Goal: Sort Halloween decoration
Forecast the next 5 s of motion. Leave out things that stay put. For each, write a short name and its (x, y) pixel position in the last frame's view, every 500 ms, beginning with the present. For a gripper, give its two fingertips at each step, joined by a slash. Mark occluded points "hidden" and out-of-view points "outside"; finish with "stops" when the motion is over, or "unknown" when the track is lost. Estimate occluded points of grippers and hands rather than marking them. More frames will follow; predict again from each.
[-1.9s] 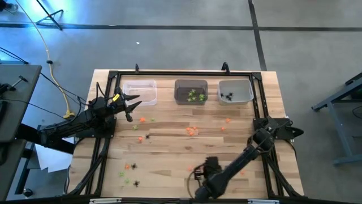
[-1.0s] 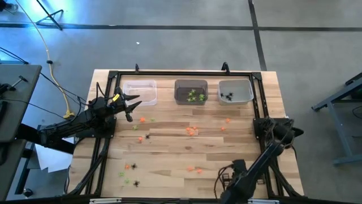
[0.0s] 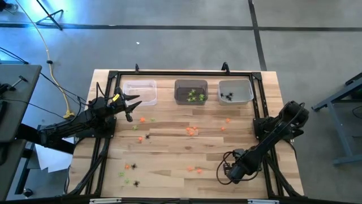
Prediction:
robot's right gripper: (238, 170)/(241, 170) (237, 168)/(237, 168) (234, 167)/(236, 167) (236, 173)/(241, 172) (236, 171)/(240, 171) (237, 171)/(237, 171) (235, 171)/(235, 171) (217, 165)/(217, 165) (195, 153)/(195, 153) (191, 150)/(191, 150) (191, 149)/(191, 149)

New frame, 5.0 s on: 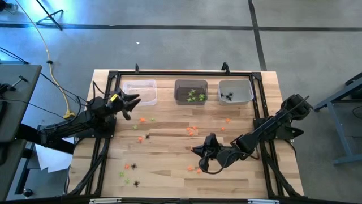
orange toy spider: (192, 149) (192, 149) (191, 149) (190, 148) (189, 147) (188, 141) (188, 134) stops
robot's left gripper: (139, 95)/(141, 99) (139, 95)/(140, 97) (141, 112)/(139, 115) (145, 121)/(143, 125) (159, 129)/(158, 134) (172, 131)/(171, 137) (185, 132)/(185, 137) (189, 129)/(189, 135) (189, 129)/(189, 136) (189, 131)/(188, 140) (189, 127)/(189, 136)
robot's right gripper: (191, 149)/(191, 149) (191, 149)/(191, 149) (191, 149)/(191, 149) (188, 146)/(188, 146) (188, 146)/(188, 146) (187, 138)/(187, 138) (187, 134)/(187, 134) stops

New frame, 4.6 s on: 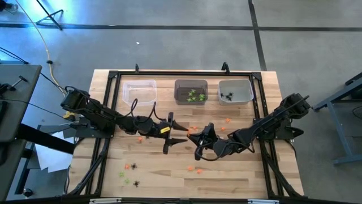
orange toy spider: (188, 135) (188, 135) (188, 134) (188, 134) (188, 134) (189, 134) (189, 134) (188, 127) hidden hidden hidden
robot's left gripper: (189, 131)/(188, 140) (189, 127)/(189, 136) (190, 126)/(189, 134) (189, 131)/(189, 132) (189, 132)/(189, 132) (189, 133)/(189, 133) (189, 134)/(189, 134) (190, 130)/(190, 130) (161, 98)/(161, 98) (142, 89)/(142, 89) (143, 87)/(143, 87)

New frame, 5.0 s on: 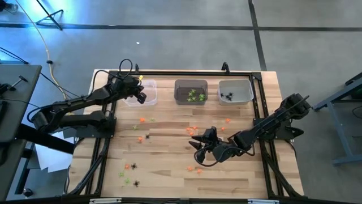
orange toy spider: (223, 129) hidden hidden hidden hidden hidden hidden hidden hidden (188, 131) (185, 135)
robot's left gripper: (143, 87)/(143, 87) (160, 102)/(160, 104) (159, 133)/(157, 136) (158, 137)/(156, 141) (158, 137)/(156, 141) (158, 137)/(156, 141) (158, 137)/(156, 141) (158, 137)/(156, 141) (158, 137)/(156, 141) (164, 138)/(162, 142) (173, 138)/(171, 143)
robot's right gripper: (189, 142)/(192, 138) (189, 143)/(192, 139) (208, 145)/(212, 143) (218, 134)/(222, 132) (219, 132)/(224, 129) (220, 131)/(224, 128) (221, 131)/(223, 130) (223, 130)/(223, 130) (221, 129)/(221, 129) (193, 132)/(193, 132) (182, 137)/(182, 137)

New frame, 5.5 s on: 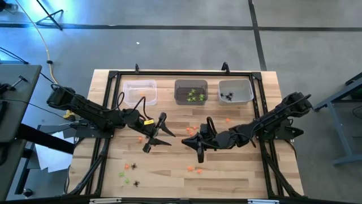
orange toy spider: (181, 141) (180, 139) (179, 137) (178, 135) (178, 134) (178, 133) (177, 131) (173, 126) (161, 115) hidden hidden
robot's left gripper: (176, 137)/(172, 145) (178, 130)/(175, 139) (178, 129)/(175, 138) (179, 128)/(176, 137) (179, 128)/(177, 136) (179, 129)/(179, 130) (179, 131)/(179, 131) (175, 127)/(175, 127) (153, 104)/(153, 104) (138, 87)/(138, 87) (142, 92)/(142, 92)
robot's right gripper: (182, 141)/(182, 141) (181, 141)/(181, 141) (180, 138)/(180, 138) (180, 135)/(180, 135) (180, 134)/(180, 134) (179, 133)/(179, 133) (179, 131)/(179, 131) (184, 125)/(186, 120) (199, 121)/(203, 117) (205, 120)/(210, 117) (205, 122)/(209, 119)

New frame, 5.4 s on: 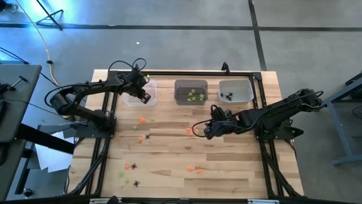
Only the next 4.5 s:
robot's left gripper: (144, 94)/(145, 94) (145, 92)/(148, 94) (153, 94)/(153, 97) (149, 109)/(147, 113) (153, 120)/(151, 124) (153, 118)/(151, 122) (165, 117)/(164, 121) (186, 126)/(185, 131) (186, 131)/(184, 140) (187, 128)/(185, 137)
robot's right gripper: (205, 124)/(209, 121) (211, 126)/(215, 123) (227, 126)/(231, 123) (225, 121)/(229, 119) (227, 121)/(231, 119) (228, 121)/(229, 121) (207, 125)/(207, 125) (191, 137)/(191, 137) (187, 135)/(187, 135) (184, 135)/(184, 135)

